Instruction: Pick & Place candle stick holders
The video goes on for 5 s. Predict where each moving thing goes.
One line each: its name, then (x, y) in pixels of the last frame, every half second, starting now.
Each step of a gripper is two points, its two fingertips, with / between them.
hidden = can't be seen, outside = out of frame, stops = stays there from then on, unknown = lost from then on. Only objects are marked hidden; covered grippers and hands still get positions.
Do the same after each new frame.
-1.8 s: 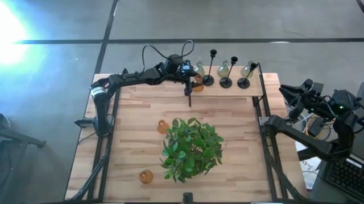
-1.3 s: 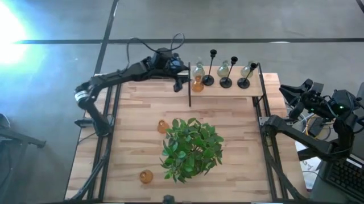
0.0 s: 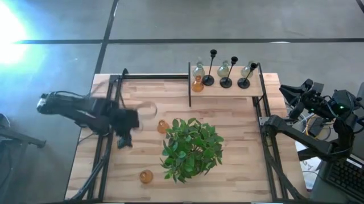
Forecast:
amber glass vase: (146, 176) (146, 176) (146, 176) (145, 177) (144, 176) (138, 174) (144, 152) (157, 130) (171, 108) (185, 87) (189, 89)
robot's left gripper: (132, 140)/(133, 146) (138, 160)/(138, 167) (143, 165)/(143, 171) (141, 170)/(142, 177) (142, 173)/(141, 178) (137, 171)/(137, 172) (138, 149)/(138, 150) (150, 117)/(150, 118) (163, 87)/(164, 88) (178, 76)/(178, 77) (179, 87)/(179, 87)
robot's right gripper: (278, 88)/(279, 86) (278, 89)/(279, 86) (278, 88)/(279, 86) (278, 88)/(279, 86) (278, 88)/(279, 86) (278, 88)/(279, 86) (278, 88)/(279, 86) (282, 83)/(282, 81) (247, 74)/(248, 72) (228, 76)/(228, 74) (224, 94)/(224, 92)

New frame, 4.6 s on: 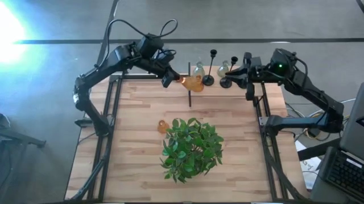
amber glass vase: (188, 82) (189, 91) (194, 93) (198, 92) (198, 90) (199, 88) (200, 82) (215, 81) (231, 85) (238, 93) (236, 94)
robot's left gripper: (180, 77)/(180, 78) (180, 88)/(180, 89) (190, 87)/(190, 88) (191, 87)/(191, 88) (193, 87)/(193, 87) (193, 86)/(194, 87) (193, 82)/(194, 85) (190, 75)/(193, 83) (181, 71)/(186, 78) (173, 59)/(178, 67) (169, 60)/(175, 67)
robot's right gripper: (225, 78)/(225, 75) (223, 95)/(223, 93) (207, 97)/(208, 94) (196, 93)/(199, 86) (193, 93)/(196, 85) (194, 90)/(195, 85) (197, 85)/(199, 81) (214, 79)/(217, 75) (232, 85)/(235, 83) (236, 92)/(239, 89) (236, 91)/(239, 89)

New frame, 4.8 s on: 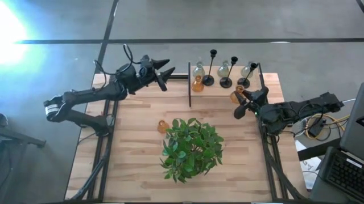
amber glass vase: (237, 95) (235, 94) (233, 93) (230, 92) (228, 91) (226, 90) stops
robot's right gripper: (236, 92)/(239, 89) (234, 91)/(237, 89) (231, 89)/(234, 87) (228, 89)/(231, 87) (226, 88)/(229, 86) stops

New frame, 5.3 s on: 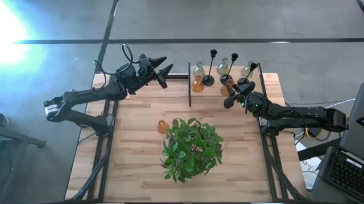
robot's right gripper: (226, 85)/(229, 84) (226, 86)/(229, 84) (225, 86)/(230, 83) (224, 87)/(230, 83) (223, 87)/(231, 82) (223, 86)/(232, 81) (225, 87)/(234, 81) (227, 88)/(234, 83) (227, 92)/(233, 86) (231, 99)/(236, 94) (236, 112)/(240, 110)

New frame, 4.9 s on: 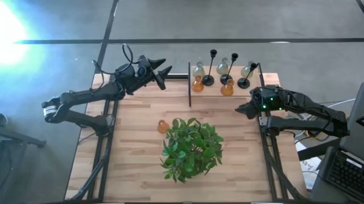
amber glass vase: (163, 126) (163, 126) (163, 126) (163, 127) (164, 127) (175, 126) (189, 123) (205, 121) (211, 120) (215, 119) (217, 119)
robot's left gripper: (166, 59)/(172, 65) (155, 97)/(159, 104) (154, 114)/(157, 119) (160, 119)/(162, 123) (161, 124)/(162, 125) (173, 122)/(173, 123) (183, 117)/(183, 118) (198, 118)/(199, 118) (209, 116)/(210, 117) stops
robot's right gripper: (235, 109)/(239, 107) (242, 108)/(245, 105) (237, 108)/(241, 103) (238, 107)/(242, 102) (238, 106)/(241, 101) (230, 115)/(234, 110) (224, 121)/(226, 116) (222, 120)/(223, 114) (218, 124)/(218, 117) (209, 124)/(209, 116) (209, 121)/(209, 116)

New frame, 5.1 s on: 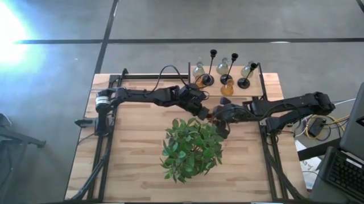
amber glass vase: (217, 118) (231, 111) (246, 104) (252, 98) (257, 92) (262, 87) (260, 88) stops
robot's left gripper: (210, 117)/(211, 118) (203, 115)/(207, 118) (178, 95)/(183, 99) (159, 90)/(164, 93) stops
robot's right gripper: (209, 120)/(210, 116) (223, 112)/(224, 108) (242, 100)/(245, 98) (249, 88)/(253, 87) (250, 87)/(254, 85) (260, 82)/(264, 81) (256, 86)/(260, 85) stops

